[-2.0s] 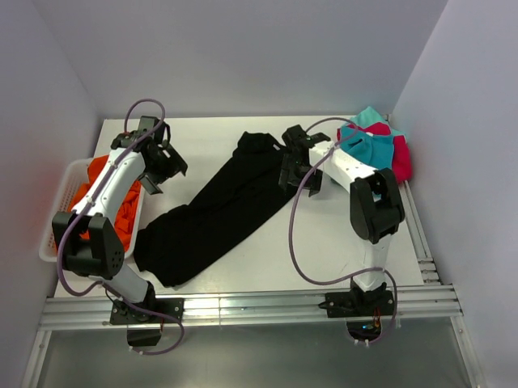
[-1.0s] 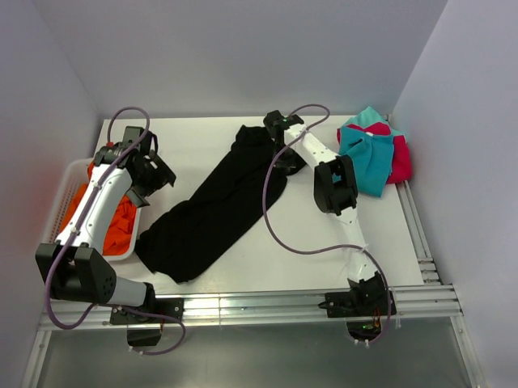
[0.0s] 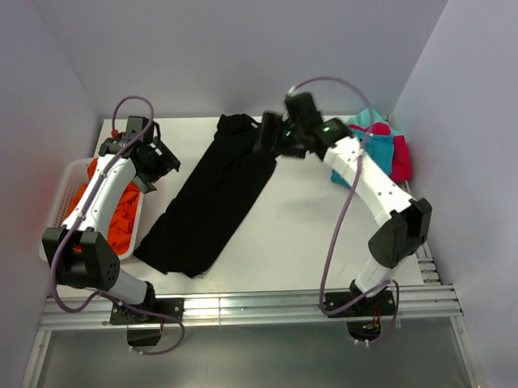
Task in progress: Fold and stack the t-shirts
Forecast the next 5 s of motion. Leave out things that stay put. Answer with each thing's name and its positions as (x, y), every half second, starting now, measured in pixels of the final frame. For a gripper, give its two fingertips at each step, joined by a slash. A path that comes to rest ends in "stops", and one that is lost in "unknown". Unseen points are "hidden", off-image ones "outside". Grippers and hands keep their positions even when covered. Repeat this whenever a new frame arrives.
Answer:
black t-shirt: (213, 196) (213, 196) (213, 196) (213, 197) (216, 198) (241, 199) (254, 200) stops
robot's left gripper: (156, 188)/(176, 170) (158, 195)/(178, 178) (152, 199)/(172, 181) (148, 203)/(168, 185) (137, 204)/(157, 185) (142, 204)/(161, 185) (176, 200)/(200, 188) (205, 245)/(230, 244) (225, 265)/(250, 264) (217, 278)/(242, 276) (214, 281)/(238, 278)
robot's right gripper: (255, 148)/(281, 153) (216, 227)/(242, 224) (214, 243)/(240, 236) (214, 241)/(239, 234) (227, 233)/(227, 233) (267, 231)/(267, 231) (285, 216)/(304, 215) (307, 254)/(322, 256) (287, 247)/(301, 249) (287, 257)/(301, 259) (286, 261)/(299, 263)

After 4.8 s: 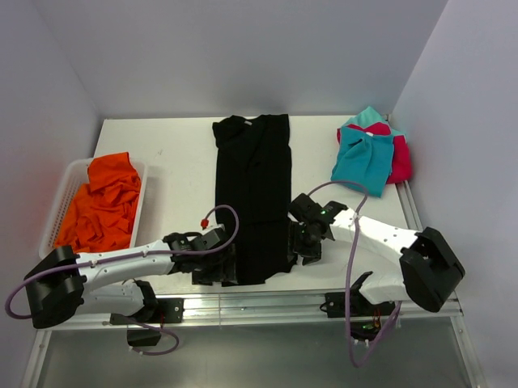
black t-shirt: (255, 200) (254, 200) (255, 200) (259, 191) (257, 176) (255, 169) (255, 169) (255, 169) (255, 169) (255, 171) (256, 180)
robot's left gripper: (213, 282)/(237, 280) (215, 280)/(239, 277) (237, 281)/(237, 281) (239, 259)/(239, 259) (228, 208)/(228, 208) (212, 173)/(233, 167) (196, 171)/(221, 162) (204, 221)/(229, 212) (214, 219)/(236, 210) (228, 215)/(228, 215) (220, 222)/(220, 222)
robot's right gripper: (288, 260)/(302, 263) (291, 262)/(291, 262) (297, 266)/(297, 266) (306, 253)/(306, 253) (298, 218)/(298, 218) (284, 176)/(293, 177) (298, 182)/(324, 185) (288, 216)/(311, 222) (285, 210)/(302, 216) (294, 213)/(294, 213) (303, 217)/(303, 217)

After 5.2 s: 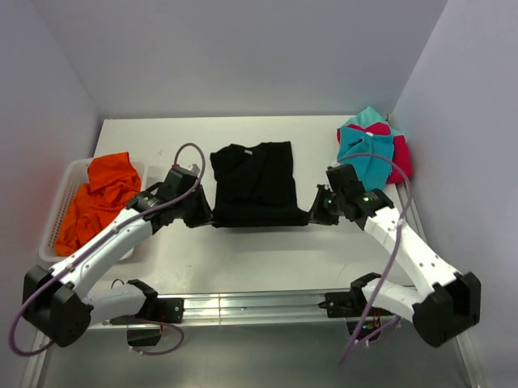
black t-shirt: (256, 187) (255, 192) (253, 186) (253, 186) (253, 186) (251, 184) (261, 177) (310, 158) (363, 163) (371, 169) (372, 171)
robot's left gripper: (216, 220)/(216, 220) (214, 197)/(214, 197) (192, 155)/(214, 144) (170, 170)/(193, 156) (168, 181)/(191, 168) (159, 188)/(184, 174) (159, 197)/(184, 184) (164, 204)/(187, 190) (166, 206)/(189, 192) (166, 209)/(189, 195) (163, 198)/(187, 184)
robot's right gripper: (307, 219)/(307, 219) (307, 203)/(307, 203) (283, 139)/(308, 146) (289, 183)/(313, 192) (276, 180)/(297, 190) (272, 177)/(282, 182) (275, 169)/(275, 169) (320, 132)/(320, 132) (403, 149)/(403, 149) (391, 138)/(410, 155) (405, 133)/(425, 153)

